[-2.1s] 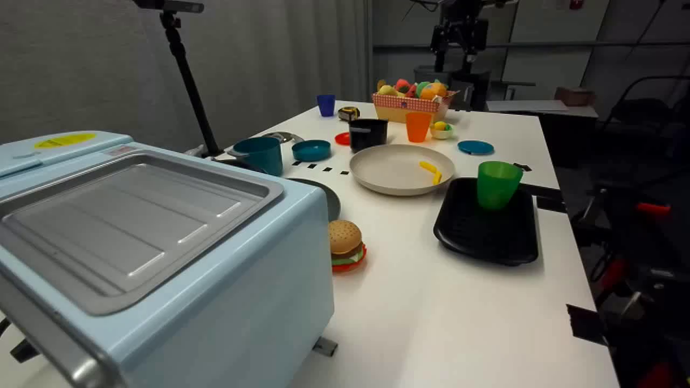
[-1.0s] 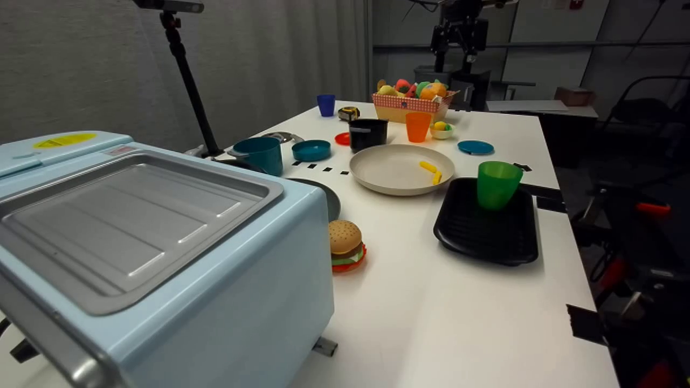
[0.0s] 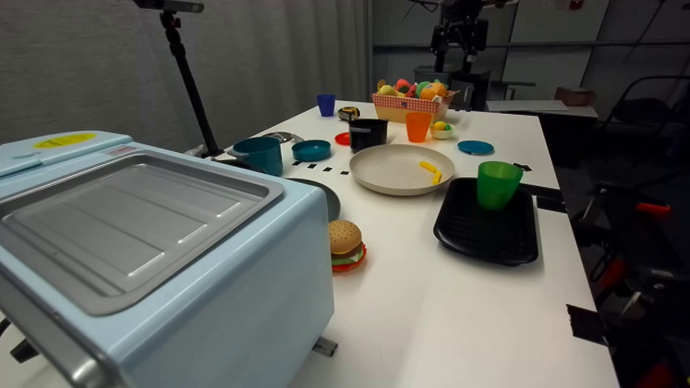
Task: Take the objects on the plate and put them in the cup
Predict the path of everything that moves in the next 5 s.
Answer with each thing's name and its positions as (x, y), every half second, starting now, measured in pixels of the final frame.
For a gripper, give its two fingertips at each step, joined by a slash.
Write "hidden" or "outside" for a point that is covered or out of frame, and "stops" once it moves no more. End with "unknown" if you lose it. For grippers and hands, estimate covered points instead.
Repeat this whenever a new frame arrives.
gripper: (440, 73)/(466, 74) (439, 74)/(465, 75) (428, 81)/(457, 84) (424, 93)/(455, 98) (424, 94)/(456, 98) (421, 102)/(458, 104) (422, 113)/(461, 111) (422, 113)/(461, 111) (421, 117)/(459, 114) (417, 132)/(453, 128) (410, 142)/(444, 137)

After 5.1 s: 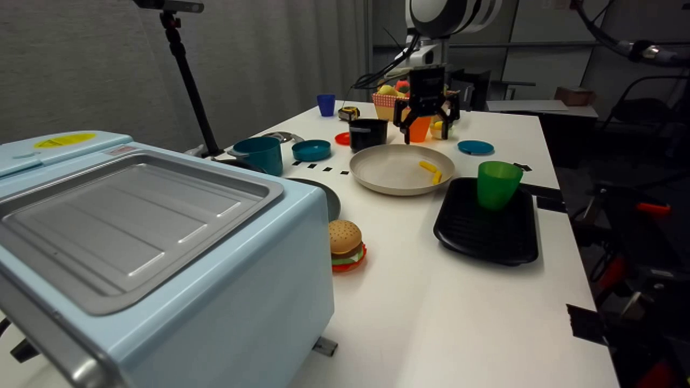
long yellow toy fry: (428, 166) (428, 166) (428, 166) (428, 166) (428, 166) (426, 166) (416, 167) (421, 168) (441, 165) (465, 161) (488, 158)
gripper: (409, 144)/(443, 139) (408, 153)/(441, 148) (403, 158)/(435, 153) (404, 165)/(435, 160) (405, 171)/(435, 166) (404, 171)/(430, 167) (409, 169)/(418, 168) (416, 169)/(420, 169) (436, 162)/(440, 161) (464, 161)/(469, 160) (482, 160)/(486, 158)

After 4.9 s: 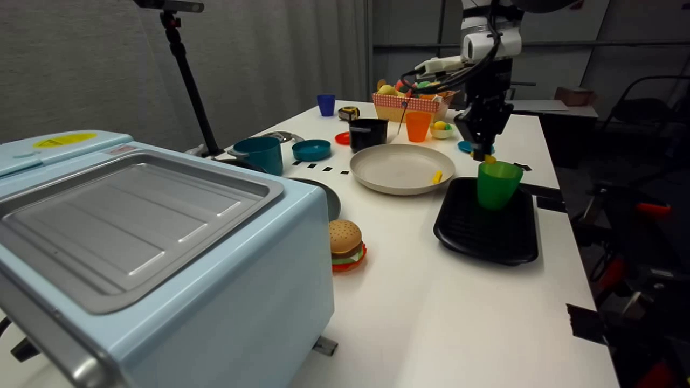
long yellow toy fry: (486, 157) (502, 158) hidden hidden hidden hidden hidden hidden hidden hidden hidden
gripper: (479, 160)/(483, 158) (495, 160)/(499, 158) (498, 168)/(508, 161) (477, 162)/(503, 149) (436, 131)/(471, 129) (421, 142)/(458, 142) (411, 160)/(447, 159) (409, 169)/(445, 168) (411, 176)/(447, 174) (411, 179)/(443, 178) (415, 178)/(428, 178)

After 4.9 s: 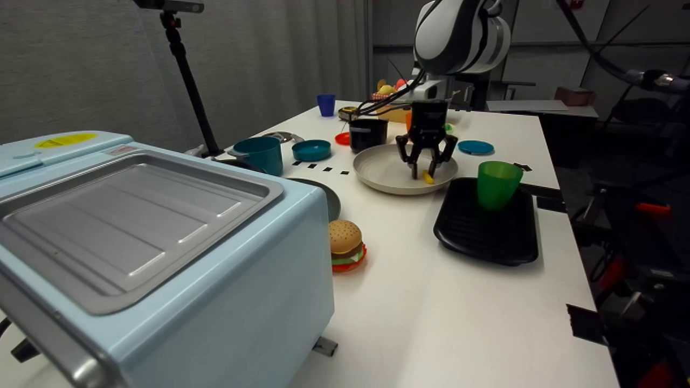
short yellow toy fry: (427, 178) (424, 178) (430, 168) (440, 158) (461, 153) (477, 151) hidden hidden hidden hidden hidden
gripper: (415, 178)/(431, 178) (419, 177)/(423, 177) (423, 173)/(428, 173) (434, 158)/(439, 157) (453, 151)/(458, 151) (477, 152)/(481, 151) (493, 161)/(503, 158) (492, 164)/(519, 153) (481, 150)/(513, 139) (462, 127)/(494, 120) (457, 109)/(490, 106)

